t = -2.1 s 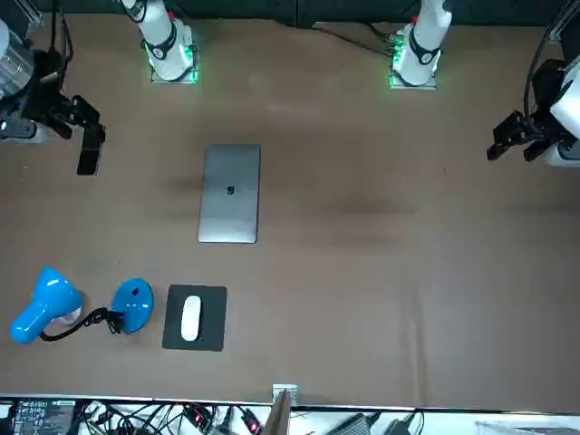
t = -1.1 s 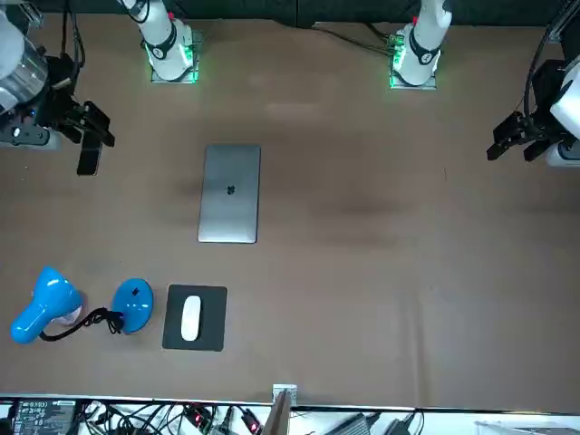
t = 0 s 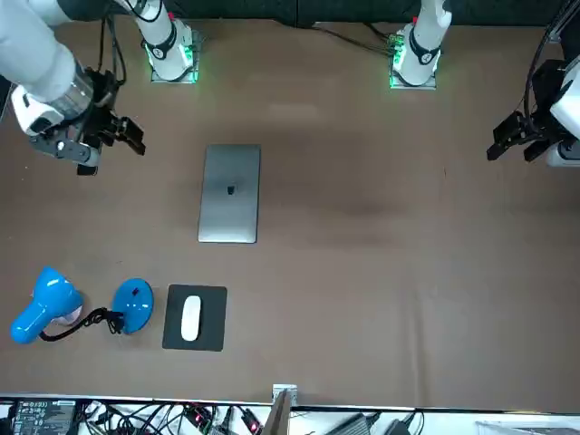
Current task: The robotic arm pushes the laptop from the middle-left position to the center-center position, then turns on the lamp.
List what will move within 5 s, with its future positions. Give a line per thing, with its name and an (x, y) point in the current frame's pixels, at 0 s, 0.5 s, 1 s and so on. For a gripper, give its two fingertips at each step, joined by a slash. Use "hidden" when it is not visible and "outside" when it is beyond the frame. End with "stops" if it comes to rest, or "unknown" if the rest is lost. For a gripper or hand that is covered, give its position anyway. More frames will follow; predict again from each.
silver laptop: (230, 193) (230, 193) (230, 193) (230, 193) (230, 193) (230, 193) (230, 193) (230, 193) (229, 193) (224, 193) (216, 192)
left gripper: (143, 153)/(110, 146) (184, 166)/(150, 158) (225, 179)/(190, 171) (256, 192)/(221, 181) (263, 200)/(231, 185) (263, 208)/(232, 190) (264, 211)/(234, 191) (260, 211)/(231, 192) (257, 208)/(229, 192) (252, 207)/(225, 191) (244, 208)/(218, 192)

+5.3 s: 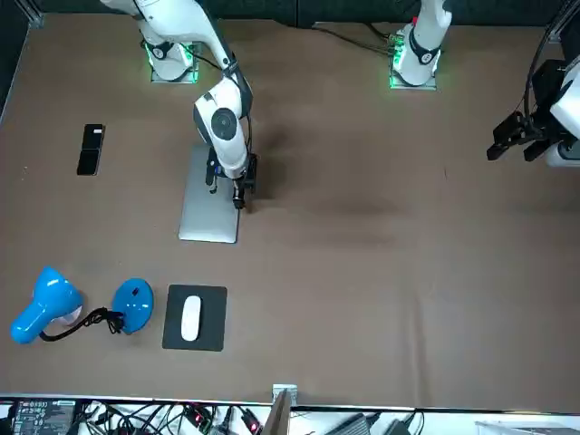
silver laptop: (211, 192) (200, 192) (190, 192) (182, 191) (176, 191) (173, 191) stops
left gripper: (239, 208)/(213, 192) (226, 210)/(200, 193) (215, 208)/(190, 192) (207, 207)/(182, 191) (202, 207)/(177, 191) (198, 207)/(174, 191) (196, 206)/(172, 190) (200, 211)/(171, 199) (205, 223)/(172, 216) (199, 238)/(168, 238) (178, 258)/(149, 256)

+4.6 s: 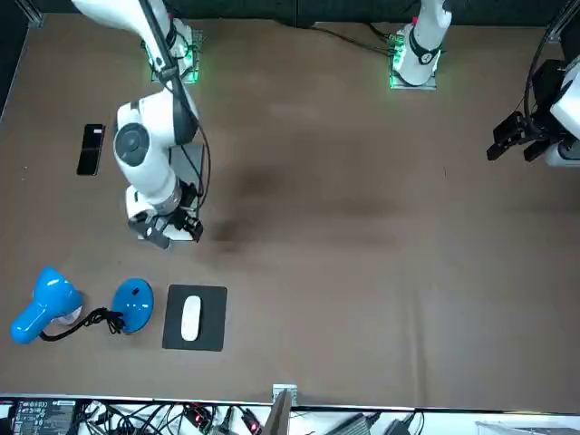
left gripper: (197, 241)/(167, 242) (174, 262)/(145, 259) (157, 270)/(130, 274) (151, 275)/(126, 281) (148, 277)/(123, 284) (145, 279)/(121, 286) (144, 281)/(121, 288) (145, 282)/(121, 289) (144, 282)/(121, 289) stops

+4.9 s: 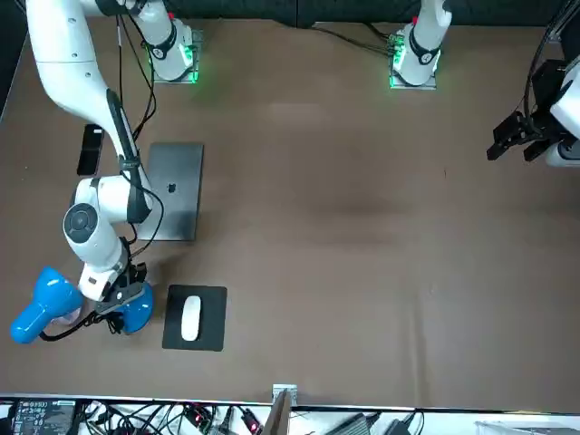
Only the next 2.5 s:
left gripper: (141, 285)/(118, 293) (144, 286)/(121, 295) (145, 267)/(117, 275) (138, 232)/(106, 238) (121, 192)/(85, 193) (101, 162)/(65, 160)

